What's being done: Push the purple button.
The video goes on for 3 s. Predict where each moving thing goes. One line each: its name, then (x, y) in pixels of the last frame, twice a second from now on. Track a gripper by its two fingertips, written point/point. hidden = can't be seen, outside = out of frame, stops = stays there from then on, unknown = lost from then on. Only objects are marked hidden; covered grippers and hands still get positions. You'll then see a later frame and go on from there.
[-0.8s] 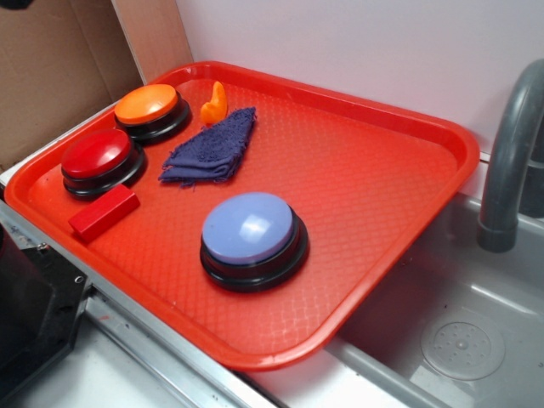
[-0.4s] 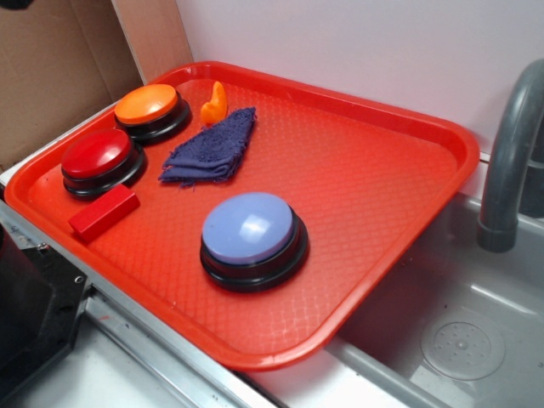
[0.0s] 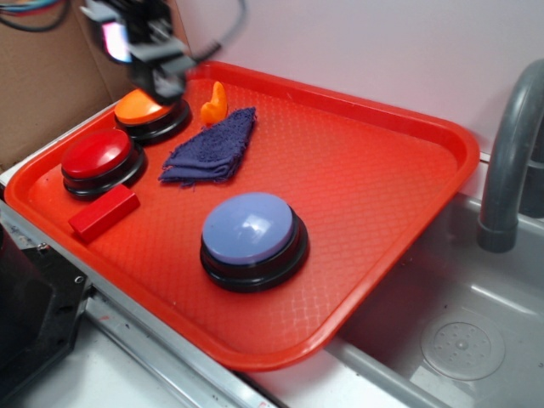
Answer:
purple button with black base: (254, 242) (254, 242) (254, 242) (254, 242) (254, 242) (192, 250) (192, 249)
robot's right gripper: (148, 78)/(185, 109) (248, 164)/(275, 212) (245, 176)/(272, 226) (226, 207)/(250, 261) (243, 180)/(267, 229) (257, 227)/(279, 275) (224, 145)/(250, 194)

